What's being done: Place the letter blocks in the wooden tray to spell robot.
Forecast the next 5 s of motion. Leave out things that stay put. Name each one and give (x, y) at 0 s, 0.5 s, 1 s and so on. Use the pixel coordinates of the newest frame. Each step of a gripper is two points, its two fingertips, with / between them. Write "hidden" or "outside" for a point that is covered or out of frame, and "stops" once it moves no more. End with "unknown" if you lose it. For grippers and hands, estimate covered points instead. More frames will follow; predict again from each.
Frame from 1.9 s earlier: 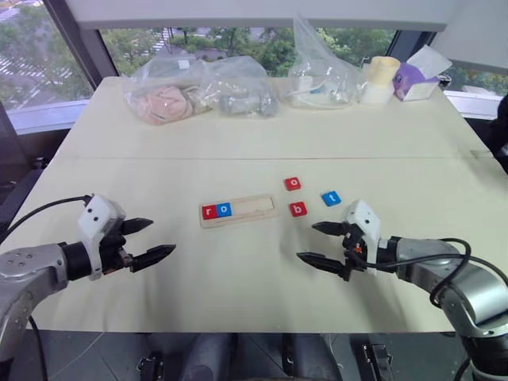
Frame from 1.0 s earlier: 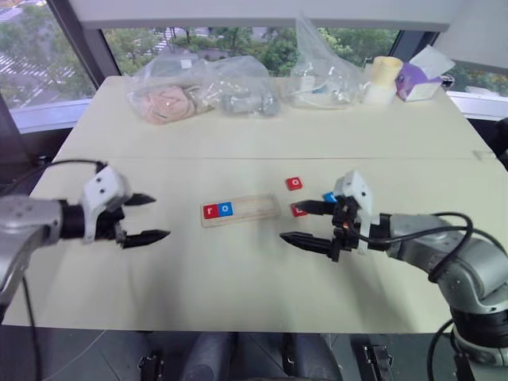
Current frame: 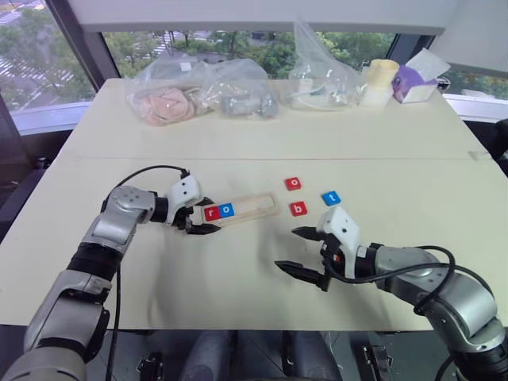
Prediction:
wooden tray: (240, 210) (241, 223) (241, 233) (237, 234) stops
red letter r block: (212, 214) (212, 222) (213, 229) (208, 230) stops
blue letter o block: (226, 210) (228, 221) (229, 229) (223, 231) stops
red letter b block: (298, 209) (299, 209) (299, 209) (295, 208) (296, 211) (305, 221) (315, 234) (314, 236) (315, 237) (316, 243) (274, 224)
left gripper: (214, 203)/(221, 228) (217, 211)/(218, 239) (219, 217)/(215, 251) (186, 194)/(192, 226) (180, 184)/(193, 216) (196, 190)/(210, 222) (207, 198)/(218, 231) (207, 209)/(215, 244) (204, 219)/(211, 255) (197, 224)/(206, 260) (187, 220)/(198, 254)
right gripper: (291, 231)/(275, 262) (297, 233)/(280, 263) (302, 234)/(284, 264) (295, 198)/(275, 220) (294, 196)/(276, 212) (306, 213)/(294, 223) (320, 228)/(310, 241) (328, 227)/(319, 254) (320, 223)/(318, 258) (312, 234)/(315, 254) (273, 214)/(271, 232)

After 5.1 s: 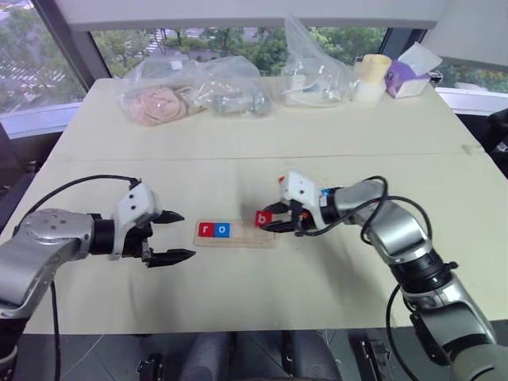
wooden tray: (235, 233) (234, 233) (233, 233) (232, 233) (231, 233) (231, 233) (230, 233) (226, 236) stops
blue letter o block: (221, 230) (220, 230) (220, 230) (219, 230) (217, 230) (217, 230) (217, 229) (214, 229) stops
red letter b block: (264, 219) (247, 223) (237, 226) (234, 227) (233, 227) (233, 227) (233, 227) (229, 229) (227, 232) stops
left gripper: (185, 218)/(196, 252) (188, 221)/(201, 253) (190, 221)/(203, 254) (186, 224)/(199, 257) (179, 228)/(192, 260) (175, 229)/(188, 261) (172, 230)/(186, 261) (174, 230)/(187, 261) (176, 228)/(190, 259) (181, 214)/(197, 243) (190, 191)/(208, 219)
right gripper: (264, 209)/(260, 227) (247, 213)/(243, 231) (236, 213)/(232, 241) (238, 196)/(231, 228) (246, 178)/(233, 208) (245, 173)/(232, 203) (245, 173)/(233, 203) (239, 184)/(231, 216) (236, 190)/(228, 223) (253, 181)/(240, 209) (283, 164)/(262, 182)

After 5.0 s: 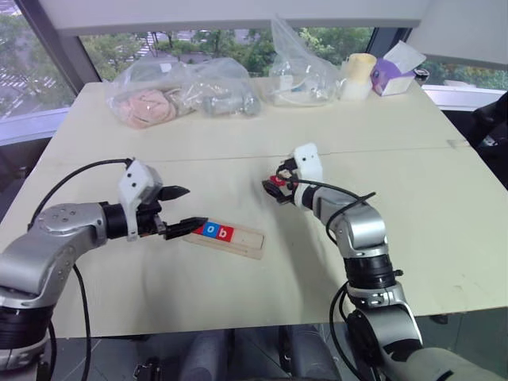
red letter o block: (278, 180) (275, 177) (279, 176) (250, 234) (240, 238) stops
left gripper: (190, 191)/(208, 219) (190, 197)/(206, 226) (189, 199)/(203, 229) (179, 233)/(184, 271) (183, 230)/(191, 266) (184, 229)/(192, 264) (185, 226)/(195, 260) (187, 223)/(197, 256) (198, 209)/(210, 242) (221, 184)/(237, 214) (217, 187)/(235, 216)
right gripper: (283, 164)/(262, 182) (279, 167)/(268, 177) (284, 171)/(271, 182) (253, 226)/(246, 243) (242, 227)/(235, 249) (239, 214)/(227, 249) (245, 205)/(232, 239) (251, 196)/(237, 229) (304, 161)/(279, 181) (330, 176)/(308, 188) (317, 185)/(302, 195)

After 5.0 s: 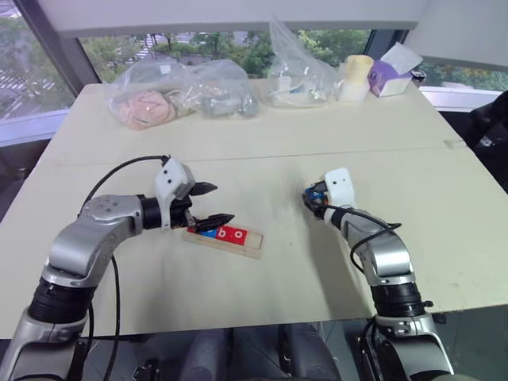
blue letter t block: (314, 194) (309, 210) (299, 228) (293, 241) (293, 241) (294, 240) (287, 234) (270, 231) (260, 237) (256, 241) (253, 243)
left gripper: (217, 187)/(235, 216) (219, 190)/(234, 219) (220, 193)/(235, 223) (218, 198)/(230, 231) (203, 215)/(207, 254) (196, 224)/(201, 265) (189, 227)/(195, 266) (193, 226)/(200, 266) (198, 226)/(206, 266) stops
right gripper: (317, 185)/(302, 195) (313, 201)/(299, 206) (308, 220)/(291, 220) (308, 229)/(290, 234) (315, 223)/(306, 258) (297, 224)/(297, 257) (289, 225)/(289, 243) (274, 223)/(271, 240) (264, 224)/(259, 245) (261, 219)/(253, 250) (265, 210)/(255, 245)

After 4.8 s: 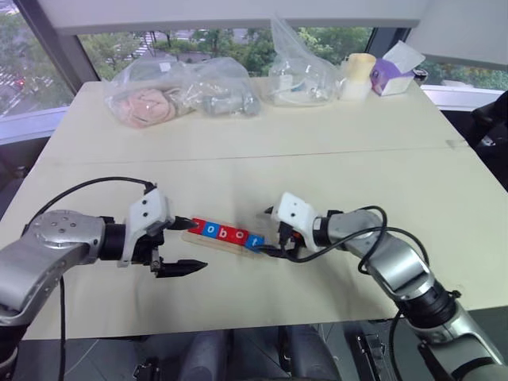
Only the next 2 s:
left gripper: (199, 225)/(208, 264) (200, 223)/(210, 263) (199, 223)/(209, 262) (191, 232)/(199, 271) (187, 242)/(194, 280)
right gripper: (264, 211)/(253, 247) (267, 208)/(257, 242) (273, 199)/(261, 232) (263, 211)/(252, 245) (256, 220)/(246, 254)

